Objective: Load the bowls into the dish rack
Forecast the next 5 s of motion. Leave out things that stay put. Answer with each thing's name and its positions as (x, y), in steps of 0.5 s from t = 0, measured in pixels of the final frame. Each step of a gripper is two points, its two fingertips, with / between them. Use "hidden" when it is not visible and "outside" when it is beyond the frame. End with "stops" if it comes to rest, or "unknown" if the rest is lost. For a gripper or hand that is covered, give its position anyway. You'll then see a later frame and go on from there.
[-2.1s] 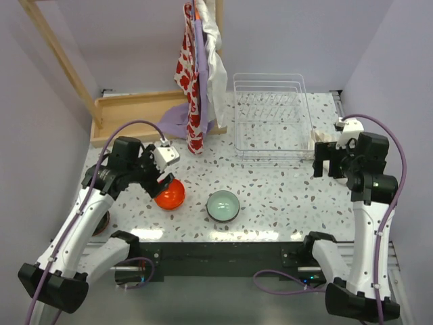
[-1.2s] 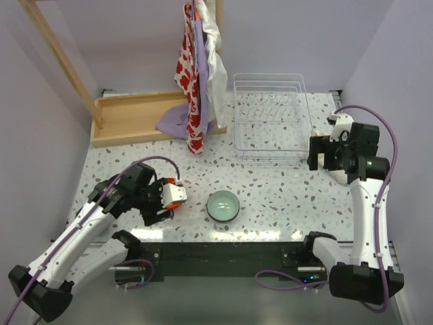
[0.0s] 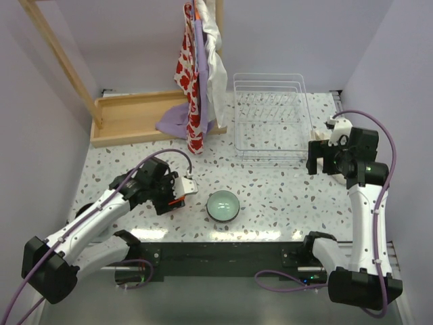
orange bowl: (170, 194) (170, 194) (170, 192) (169, 186) (188, 175) (231, 156) (274, 137) (276, 117) (279, 126) (281, 134) (274, 134)
robot's left gripper: (170, 191)/(173, 208) (170, 195)/(173, 210) (170, 201)/(172, 208) (170, 204)/(170, 204) (180, 188)/(180, 188) (220, 193)/(220, 193) (275, 159)/(275, 159) (282, 121)/(282, 121) (291, 133)/(291, 133) (285, 135)/(285, 135) (274, 134)/(274, 134)
robot's right gripper: (308, 165)/(334, 161) (307, 165)/(333, 162) (306, 168)/(332, 165) (306, 168)/(331, 165) (307, 161)/(332, 160) (308, 135)/(333, 137) (313, 118)/(334, 122) (305, 125)/(320, 129) (304, 126)/(313, 129) (295, 127)/(304, 129) (287, 128)/(297, 129)

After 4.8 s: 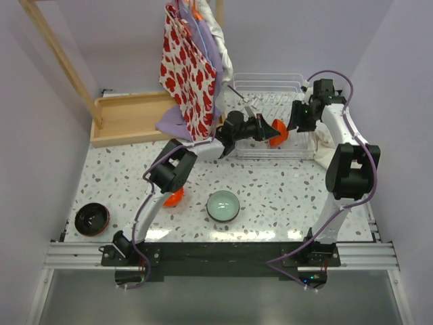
orange bowl: (278, 133) (265, 135) (263, 135) (259, 138) (252, 140) (252, 142) hidden (256, 162) stops
white wire dish rack: (273, 118) (267, 119) (267, 119) (267, 119) (267, 119) (268, 121) (270, 126) (274, 140) stops
robot's left gripper: (278, 133)/(278, 133) (262, 135)/(266, 135) (255, 136)/(264, 140) (248, 135)/(258, 143) (256, 136)/(266, 147) (263, 137)/(271, 151) (257, 154)/(262, 168) (237, 143)/(243, 159) (197, 177)/(200, 195) (185, 196)/(187, 210) (178, 195)/(182, 204)
robot's right gripper: (288, 129)/(297, 130) (288, 127)/(298, 128) (285, 128)/(295, 129) (287, 132)/(299, 132) (294, 130)/(308, 130) (304, 137)/(309, 137) (311, 144)/(311, 144) (315, 157)/(315, 157) (308, 162)/(326, 161) (320, 151)/(343, 149) (319, 154)/(342, 153)

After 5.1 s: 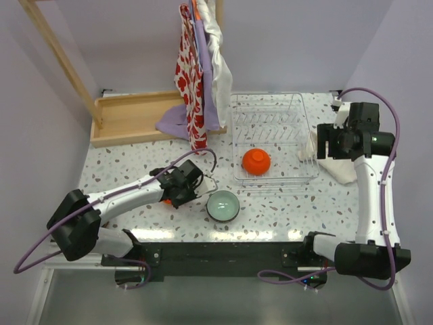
orange bowl: (256, 162) (256, 162) (256, 162) (256, 162) (256, 162) (256, 162) (253, 161) (249, 161) (248, 160) (248, 160) (242, 161)
orange bowl: (170, 193) hidden (238, 182) (273, 174) (284, 157) (283, 159) (277, 161) (272, 159) (266, 157) (263, 157) (256, 159)
robot's left gripper: (180, 198)/(181, 202) (183, 195)/(183, 195) (238, 191)/(238, 191) (278, 184)/(278, 184) (286, 158)/(286, 158) (284, 158)/(284, 158) (279, 158)/(279, 158) (275, 157)/(275, 157) (269, 159)/(272, 158) (259, 154)/(266, 153) (245, 156)/(254, 158)
robot's right gripper: (319, 154)/(341, 153) (318, 155)/(340, 154) (303, 156)/(321, 156) (309, 145)/(325, 149) (312, 143)/(324, 146) (306, 154)/(306, 154) (295, 159)/(295, 159) (288, 163)/(288, 163) (280, 162)/(280, 162) (279, 158)/(279, 158) (274, 155)/(274, 155)

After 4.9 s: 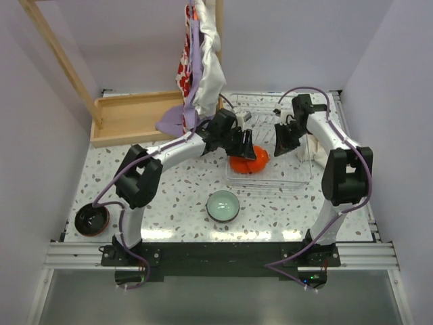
orange bowl: (256, 159) (254, 160) (249, 164) (246, 166) stops
robot's left gripper: (246, 156)/(255, 157) (239, 159)/(249, 163) (239, 171)/(246, 179) (245, 178)/(249, 189) (257, 180)/(258, 189) (229, 177)/(229, 190) (131, 187)/(140, 203) (100, 204)/(117, 211) (100, 208)/(114, 212) (100, 212)/(111, 214) (107, 217)/(109, 217)
robot's right gripper: (275, 155)/(275, 155) (269, 154)/(269, 154) (258, 155)/(259, 155) (249, 153)/(249, 153) (278, 139)/(278, 139) (289, 157)/(305, 152) (293, 171)/(311, 167) (288, 161)/(305, 157) (286, 134)/(301, 129) (287, 136)/(300, 132) (288, 140)/(300, 136)

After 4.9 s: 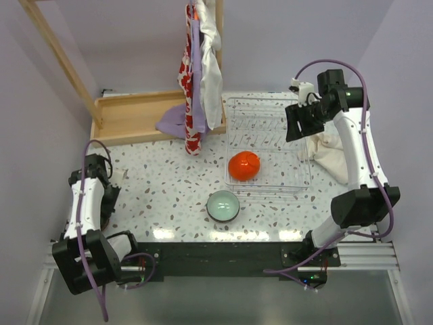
tan bowl with black interior: (92, 219) (95, 201) (105, 179) (137, 177) (149, 180) (151, 180) (166, 182) (227, 172) (277, 162) (291, 156) (291, 157)
robot's left gripper: (106, 217)/(109, 217) (102, 208)/(102, 208) (109, 181)/(109, 181) (147, 183)/(147, 183) (157, 188)/(159, 189) (157, 189)/(157, 189) (162, 192)/(162, 192) (231, 179)/(231, 179) (283, 166)/(283, 166) (289, 158)/(289, 158) (289, 157)/(289, 157)
robot's right gripper: (288, 140)/(300, 135) (288, 146)/(299, 143) (289, 153)/(299, 149) (297, 157)/(307, 153) (300, 159)/(310, 156) (300, 158)/(311, 155) (312, 157)/(322, 157) (316, 136)/(333, 138) (315, 141)/(326, 142) (317, 142)/(327, 144) (306, 160)/(306, 160)

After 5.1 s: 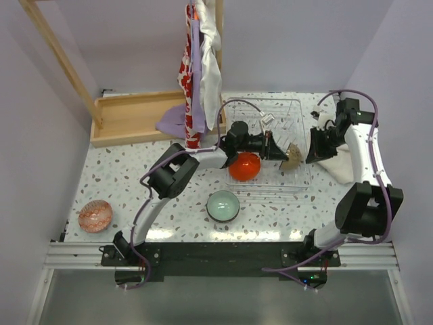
orange bowl: (245, 166) (243, 166) (241, 166) (239, 166) stops
tan bowl with black interior: (291, 157) (285, 157) (279, 157) (273, 156) (265, 160) stops
robot's left gripper: (288, 158)/(288, 158) (285, 156)/(285, 156) (277, 156)/(278, 156) (262, 150)/(265, 150) (253, 152)/(257, 155) (265, 169)/(266, 177) (196, 196)/(194, 206) (135, 211)/(139, 227) (108, 206)/(122, 217) (102, 213)/(115, 219) (107, 214)/(109, 216)
robot's right gripper: (307, 162)/(308, 162) (302, 166)/(302, 166) (298, 163)/(298, 163) (295, 156)/(295, 156) (294, 154)/(294, 154) (294, 156)/(302, 154) (296, 166)/(305, 164) (295, 167)/(306, 164) (293, 168)/(304, 166) (293, 163)/(303, 161) (295, 161)/(303, 159)

